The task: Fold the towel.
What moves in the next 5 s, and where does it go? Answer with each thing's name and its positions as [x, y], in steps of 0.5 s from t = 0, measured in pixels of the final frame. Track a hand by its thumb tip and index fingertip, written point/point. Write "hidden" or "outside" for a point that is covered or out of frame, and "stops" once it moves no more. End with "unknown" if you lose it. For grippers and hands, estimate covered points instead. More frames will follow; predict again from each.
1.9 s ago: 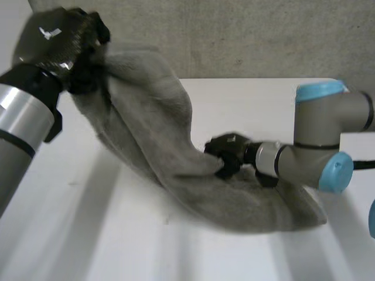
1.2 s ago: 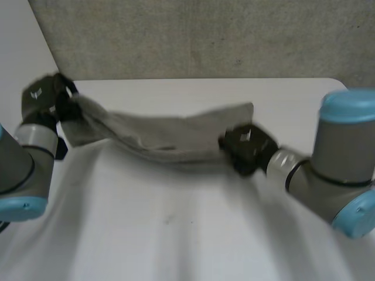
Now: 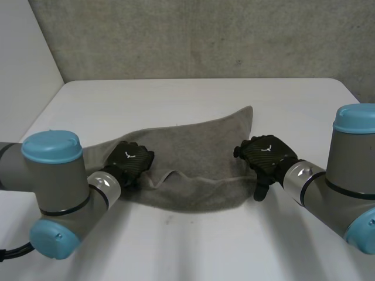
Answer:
gray towel: [179, 164] [183, 163] [161, 135] [176, 114] [193, 153] [192, 154] [187, 146] [183, 170] [185, 179] [188, 178] [192, 177]
left robot hand: [138, 186]/[152, 158] [133, 156]/[146, 124] [90, 69]/[98, 52] [55, 61]/[63, 50] [91, 117]/[96, 105] [95, 149]/[101, 136] [91, 174]/[99, 160] [53, 176]/[63, 163] [60, 191]/[71, 180] [64, 190]/[75, 179] [67, 188]/[79, 177]
right robot hand: [258, 198]/[236, 155] [273, 193]/[250, 150] [254, 198]/[240, 162] [347, 34]/[340, 20] [299, 110]/[285, 95] [286, 152]/[269, 136] [282, 186]/[263, 168] [309, 162]/[284, 140] [305, 194]/[292, 178] [316, 186]/[297, 169] [326, 179]/[302, 160]

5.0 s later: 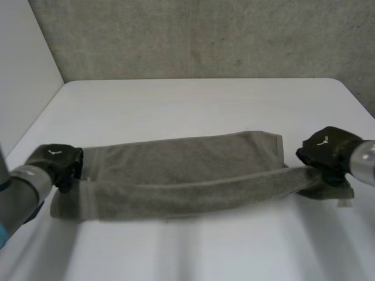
gray towel: [192, 177] [196, 32] [185, 140] [184, 158] [184, 173] [189, 170] [195, 142] [201, 111] [190, 98] [185, 153] [188, 167]
left robot hand: [67, 188]/[79, 177] outside [78, 153]/[87, 142] [56, 161]/[66, 151] [39, 169]/[50, 159] [37, 165]/[48, 155] [24, 126]/[36, 115] [64, 80]/[70, 68] [71, 92]/[77, 80] [49, 158]/[58, 147] [56, 149]/[64, 139]
right robot hand: [326, 179]/[302, 160] outside [284, 167]/[262, 145] [298, 181]/[282, 165] [310, 200]/[300, 188] [333, 198]/[324, 185] [369, 110]/[364, 95] [341, 51]/[333, 33] [307, 91]/[294, 71] [305, 179]/[287, 161] [304, 168]/[285, 150]

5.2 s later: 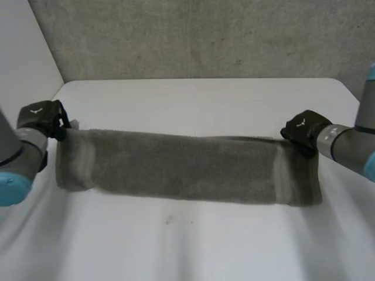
gray towel: [190, 167] [188, 166] [186, 165] [187, 165] [197, 169] [208, 173] [216, 176] [216, 175] [215, 174] [215, 174] [204, 174]
left robot hand: [62, 137]/[69, 127] [68, 146]/[71, 121] [73, 155]/[73, 114] [78, 162]/[75, 110] [79, 164]/[77, 112] [80, 166]/[79, 114] [92, 166]/[93, 112] [142, 164]/[151, 108] [161, 193]/[172, 141] [155, 190]/[166, 136] [134, 174]/[142, 117]
right robot hand: [302, 153]/[284, 135] [303, 168]/[286, 144] [304, 182]/[289, 154] [296, 195]/[281, 162] [248, 197]/[232, 169] [200, 199]/[183, 176] [182, 197]/[163, 172] [266, 183]/[245, 142] [283, 191]/[271, 168] [277, 192]/[266, 170] [230, 188]/[216, 167]

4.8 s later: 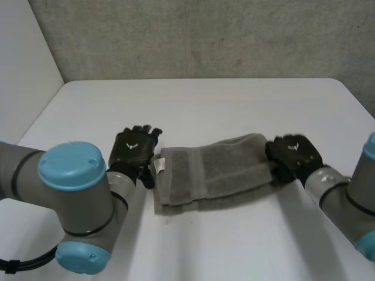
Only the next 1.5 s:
gray towel: [215, 173] [189, 177] [186, 181] [185, 183]
left robot hand: [151, 186]/[161, 131] [110, 157]/[114, 95] [143, 188]/[145, 135] [163, 207]/[163, 160]
right robot hand: [278, 179]/[269, 157] [158, 202]/[136, 181] [191, 202]/[173, 168] [210, 201]/[195, 159]

